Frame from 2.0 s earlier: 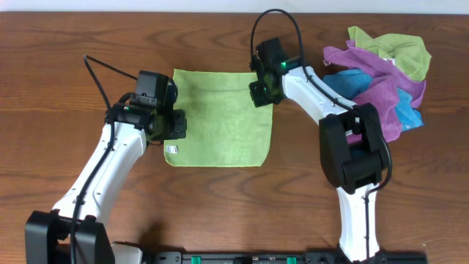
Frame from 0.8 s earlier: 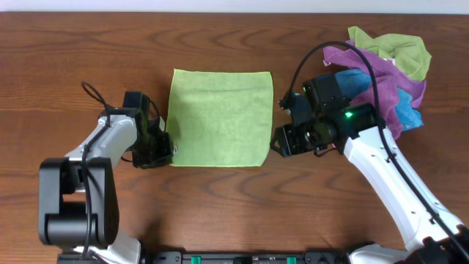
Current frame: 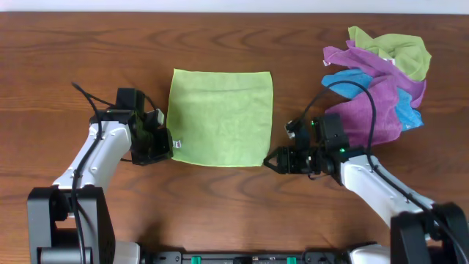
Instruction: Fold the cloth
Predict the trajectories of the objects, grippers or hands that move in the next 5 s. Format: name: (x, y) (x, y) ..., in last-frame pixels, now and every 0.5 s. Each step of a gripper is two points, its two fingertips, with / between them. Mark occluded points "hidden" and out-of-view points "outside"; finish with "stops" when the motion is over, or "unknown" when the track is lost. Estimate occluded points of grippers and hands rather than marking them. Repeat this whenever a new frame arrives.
green cloth: (220, 118) (220, 118) (220, 118) (220, 115) (221, 103) (222, 95) (225, 87) (223, 86) (220, 88) (222, 86) (224, 87)
robot's left gripper: (173, 151)/(173, 151) (173, 152)/(174, 152) (174, 152)/(174, 151) (175, 146)/(176, 146) (173, 122)/(173, 122) (176, 91)/(176, 91) (178, 65)/(178, 65) (170, 80)/(170, 79) (164, 74)/(164, 74) (169, 68)/(169, 68) (172, 85)/(179, 82)
robot's right gripper: (264, 162)/(276, 162) (259, 162)/(270, 164) (261, 160)/(262, 160) (257, 151)/(257, 151) (265, 127)/(265, 127) (264, 96)/(264, 96) (272, 70)/(272, 70) (264, 76)/(264, 76) (262, 81)/(262, 81) (265, 73)/(265, 73) (267, 83)/(273, 84)

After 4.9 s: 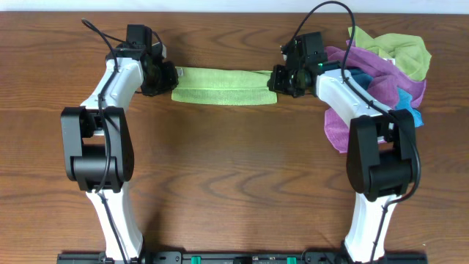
robot's left gripper: (175, 83)/(176, 83) (161, 54)/(162, 54) (193, 76)/(193, 76) (188, 88)/(189, 88) (187, 92)/(187, 92) (187, 92)/(187, 92) (187, 92)/(187, 92) (186, 91)/(187, 91) (143, 57)/(143, 57) (151, 75)/(151, 75) (169, 95)/(169, 95)
robot's right gripper: (270, 83)/(270, 83) (275, 67)/(275, 67) (262, 74)/(262, 74) (264, 88)/(264, 88) (254, 94)/(265, 94) (276, 69)/(292, 74) (263, 95)/(275, 102) (270, 97)/(270, 97) (269, 73)/(269, 73) (227, 88)/(227, 88) (217, 89)/(217, 89)

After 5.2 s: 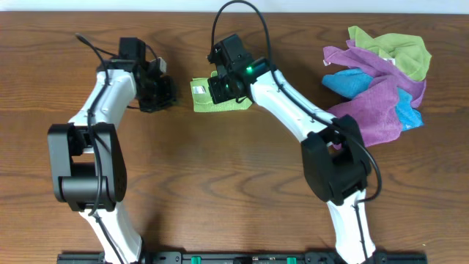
robot's left gripper: (178, 100)/(179, 100) (184, 99)/(184, 99) (165, 103)/(166, 103) (166, 102)/(166, 101) (166, 102)/(166, 102) (166, 102)/(166, 102) (166, 102)/(166, 102) (166, 102)/(166, 102) (164, 101)/(164, 101) (163, 101)/(165, 100) (168, 90)/(179, 84)
robot's right gripper: (215, 92)/(215, 92) (203, 96)/(203, 96) (197, 88)/(199, 88) (211, 78)/(226, 73) (209, 88)/(221, 84) (205, 90)/(221, 85) (199, 94)/(210, 90) (208, 94)/(208, 94) (200, 88)/(200, 88) (186, 106)/(207, 97) (247, 54)/(247, 54)

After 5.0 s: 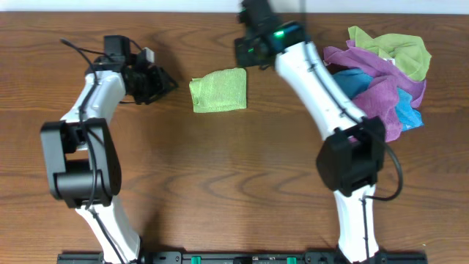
green cloth: (219, 91) (219, 91) (219, 93) (212, 89) (169, 49) (113, 36) (94, 22) (98, 41) (100, 49) (101, 52) (101, 53)
robot's left gripper: (168, 90)/(179, 84) (187, 97)/(198, 87) (197, 98)/(209, 88) (200, 98)/(200, 97) (172, 52)/(172, 51) (93, 36)/(93, 36) (85, 27)/(84, 26) (84, 47)/(84, 47) (89, 69)/(86, 41) (95, 78)/(95, 50) (109, 74)/(113, 47)
robot's right gripper: (247, 54)/(247, 54) (254, 82)/(254, 82) (240, 89)/(240, 89) (239, 92)/(239, 92) (263, 69)/(263, 69) (267, 72)/(267, 72) (267, 75)/(267, 75) (259, 77)/(259, 77) (257, 77)/(257, 77) stops

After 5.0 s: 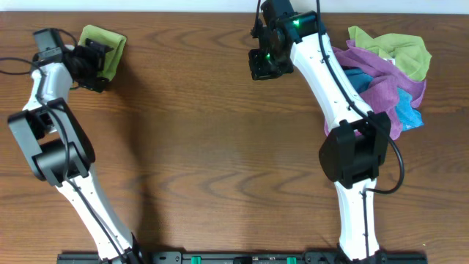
robot's left gripper: (109, 74)/(113, 47) (101, 82)/(105, 55) (88, 79)/(109, 57) (106, 68)/(139, 58) (132, 125)/(170, 126) (137, 133)/(174, 133) (136, 134)/(173, 134) (126, 139)/(165, 145) (139, 160)/(173, 167) stops
robot's right gripper: (256, 75)/(256, 75) (256, 76)/(256, 76) (266, 74)/(277, 72) (294, 76)/(321, 71) (316, 144)/(345, 139) (311, 158)/(354, 151) stops

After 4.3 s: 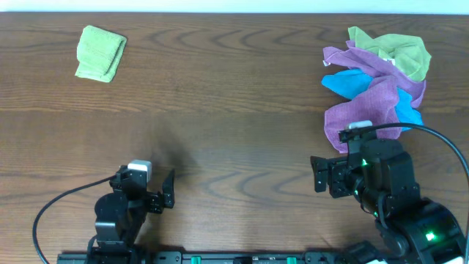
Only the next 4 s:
robot's right gripper: (311, 158)/(354, 151) (311, 158)/(354, 151) (311, 158)/(354, 151) (314, 158)/(357, 151) (336, 164)/(378, 166) (328, 173)/(366, 174) (324, 176)/(361, 178) stops

